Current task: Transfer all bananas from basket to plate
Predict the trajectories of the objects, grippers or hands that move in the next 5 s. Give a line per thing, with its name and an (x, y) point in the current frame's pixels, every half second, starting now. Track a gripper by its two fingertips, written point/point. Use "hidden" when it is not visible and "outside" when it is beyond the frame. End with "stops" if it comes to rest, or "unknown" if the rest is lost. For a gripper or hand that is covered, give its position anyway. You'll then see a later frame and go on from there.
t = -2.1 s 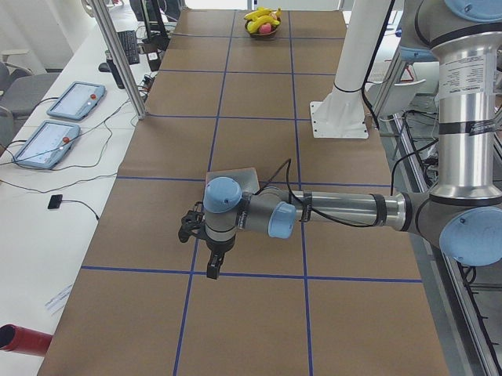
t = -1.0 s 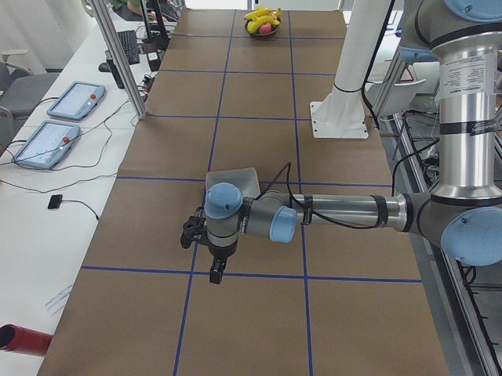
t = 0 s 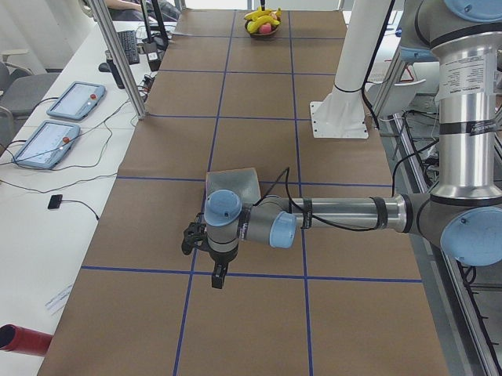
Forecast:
large yellow banana: (262, 22) (262, 22) (262, 22) (262, 22) (262, 22) (262, 21) (262, 21) (256, 14) (250, 7) (246, 18) (242, 36)
robot's left gripper: (220, 283)/(228, 256) (220, 285)/(228, 258) (220, 285)/(228, 258) (220, 285)/(228, 258) (219, 284)/(227, 257) (218, 284)/(226, 257) (218, 283)/(226, 257) (218, 283)/(226, 256) (204, 269)/(213, 243) (193, 235)/(199, 212) (184, 186)/(186, 164)
robot's right gripper: (265, 10)/(263, 5) (268, 16)/(265, 11) (269, 19)/(266, 14) (267, 21)/(265, 18) (265, 21)/(263, 19) (265, 21)/(263, 19) (266, 17)/(264, 15) (267, 7)/(266, 5) (257, 2)/(255, 0) (245, 12)/(244, 11) (243, 34)/(243, 33)

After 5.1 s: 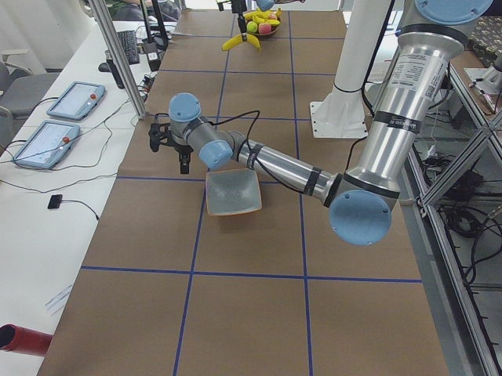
large yellow banana: (241, 41) (244, 44) (248, 47) (249, 52) (251, 56) (252, 61) (253, 61) (255, 61) (255, 61) (256, 62) (251, 70)
robot's left gripper: (185, 173)/(186, 151) (201, 125)/(198, 103) (226, 92)/(221, 71) (238, 78)/(232, 57) (242, 74)/(237, 54) (241, 72)/(236, 51) (241, 70)/(236, 50) (243, 71)/(237, 52) (245, 69)/(240, 55) (244, 67)/(242, 59) (244, 68)/(242, 59)
robot's right gripper: (245, 39)/(244, 38) (250, 47)/(249, 47) (249, 47)/(247, 47) (251, 57)/(249, 58) (252, 60)/(250, 61) (253, 60)/(252, 61) (256, 61)/(254, 62) (256, 61)/(255, 62) (256, 61)/(255, 62) (256, 61)/(254, 62) (256, 56)/(254, 60)

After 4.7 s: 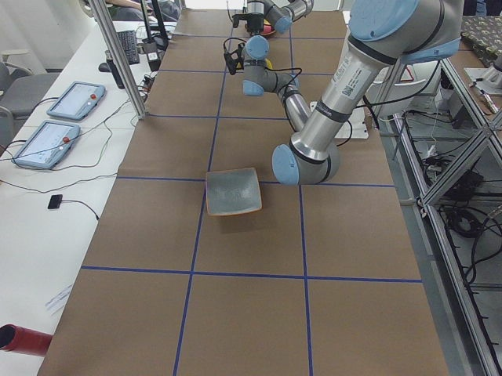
large yellow banana: (256, 62) (247, 75) (239, 87) (232, 102) (236, 129) (238, 154) (233, 173) (230, 185) (230, 189) stops
robot's left gripper: (244, 68)/(242, 59) (243, 69)/(240, 61) (232, 81)/(228, 73) (229, 111)/(225, 103) (233, 144)/(230, 137) (228, 168)/(226, 163) (224, 185)/(222, 180) (222, 193)/(221, 188) (217, 190)/(215, 179) (207, 179)/(207, 166) (207, 171)/(206, 157)
robot's right gripper: (256, 60)/(254, 62) (256, 54)/(254, 58) (251, 37)/(250, 42) (244, 24)/(245, 29) (242, 25)/(244, 30) (240, 26)/(242, 30) (239, 27)/(241, 31) (238, 27)/(240, 31) (237, 26)/(239, 30) (233, 17)/(235, 20) (227, 7)/(231, 8)

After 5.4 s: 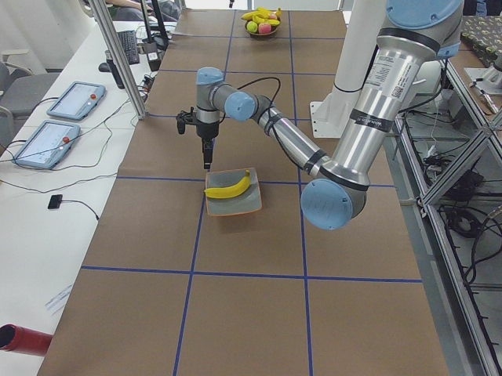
robot's left gripper: (207, 168)/(206, 154) (206, 161)/(205, 147) (207, 158)/(205, 144) (208, 155)/(207, 141) (207, 152)/(206, 138) stops
robot's right gripper: (231, 6)/(233, 0) (240, 7)/outside (247, 7)/(248, 0) (257, 10)/(259, 4) (259, 10)/(261, 4) (260, 12)/(262, 7) (262, 14)/(264, 9) (262, 15)/(264, 10) (263, 16)/(265, 11) (263, 16)/(264, 13) (260, 13)/(261, 10)

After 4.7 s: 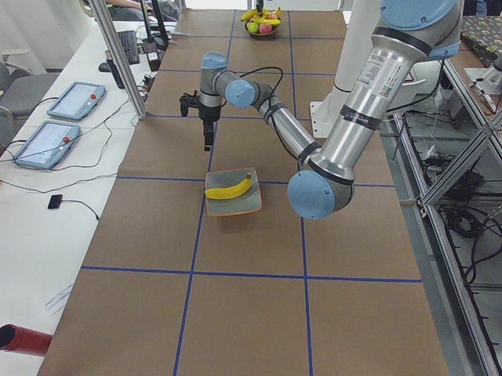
slim yellow banana: (253, 14) (240, 11) (226, 8) (212, 4) (213, 28) (222, 44) (232, 54) (243, 64) (248, 68) stops
robot's left gripper: (207, 150)/(206, 136) (207, 150)/(207, 136) (208, 150)/(207, 136) (207, 146)/(207, 132) (208, 132)/(207, 115) (215, 109)/(211, 90) (226, 92)/(220, 72) (234, 85)/(228, 64) (237, 81)/(232, 60) stops
robot's right gripper: (262, 15)/(263, 12) (259, 10)/(260, 7) outside (222, 2)/outside (220, 32)/(220, 30) (233, 53)/(234, 52) (245, 65)/(245, 65) (254, 71)/(253, 70) stops

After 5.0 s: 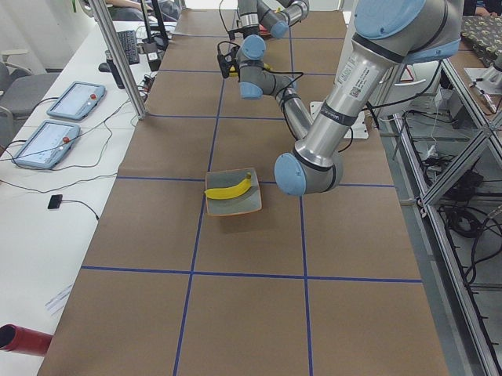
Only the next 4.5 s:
slim yellow banana: (250, 68) (251, 68) (251, 68) (251, 69) (251, 69) (250, 72) (249, 75) (243, 100) (237, 125) (232, 151)
robot's left gripper: (239, 80)/(234, 60) (241, 81)/(236, 62) (243, 80)/(237, 63) (242, 75)/(238, 65) (242, 75)/(239, 65) (241, 76)/(238, 67) (239, 83)/(236, 74) (232, 102)/(228, 93) (226, 130)/(222, 121) (224, 156)/(221, 148)
robot's right gripper: (258, 72)/(257, 72) (258, 72)/(257, 72) (258, 72)/(257, 72) (258, 72)/(257, 72) (258, 72)/(257, 72) (258, 68)/(256, 69) (254, 61)/(254, 64) (249, 49)/(250, 52) (244, 46)/(246, 48) (243, 47)/(244, 49)

